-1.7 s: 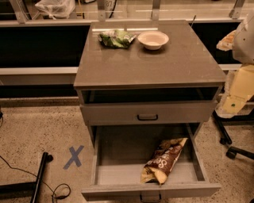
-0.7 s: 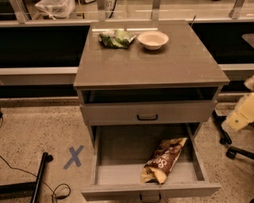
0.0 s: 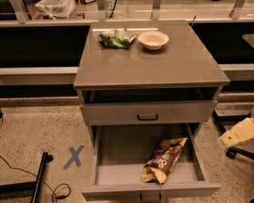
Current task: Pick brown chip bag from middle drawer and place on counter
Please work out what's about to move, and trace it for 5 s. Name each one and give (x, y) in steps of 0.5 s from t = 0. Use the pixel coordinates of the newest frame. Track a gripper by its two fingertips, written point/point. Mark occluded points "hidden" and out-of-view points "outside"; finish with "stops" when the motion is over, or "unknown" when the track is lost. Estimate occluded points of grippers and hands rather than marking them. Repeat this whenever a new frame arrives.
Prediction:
robot gripper: (219, 142)/(252, 133) (218, 135)/(252, 142) (204, 129)/(240, 146) (190, 125)/(225, 147) (188, 125)/(224, 149) (176, 134)/(211, 157) (166, 142)/(202, 165) (162, 144)/(196, 167) (160, 143)/(190, 164) (158, 146)/(179, 160) (160, 149)/(171, 156)

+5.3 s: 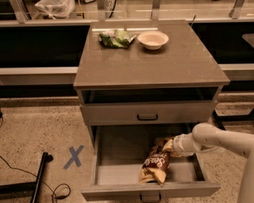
brown chip bag: (158, 159) (159, 157) (165, 156) (185, 158) (199, 159) (193, 140) (188, 115) (190, 91) (194, 76) (191, 73) (187, 63)
robot gripper: (163, 150)/(167, 153) (162, 149)/(166, 152) (169, 149)/(172, 153) (192, 157)/(195, 160) (210, 161)/(212, 164) (202, 140)/(205, 143) (196, 111)/(199, 114) (196, 83)/(200, 86) (198, 65)/(202, 67) (196, 62)/(200, 65) (192, 52)/(197, 55)

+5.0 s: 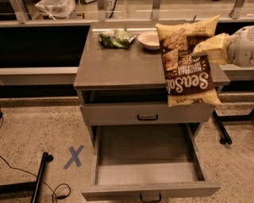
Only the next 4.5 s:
brown chip bag: (187, 63) (189, 57) (193, 56) (193, 53) (191, 50) (190, 48) (187, 48) (186, 56) (188, 58) (189, 59)
robot gripper: (192, 52)/(197, 55) (195, 45)/(199, 48) (200, 42)/(203, 46) (199, 37)/(203, 41) (199, 33)/(202, 38) (199, 31)/(201, 37) (197, 32)/(200, 37) (201, 19)/(204, 50) (217, 8)/(215, 53) (228, 0)/(222, 55)

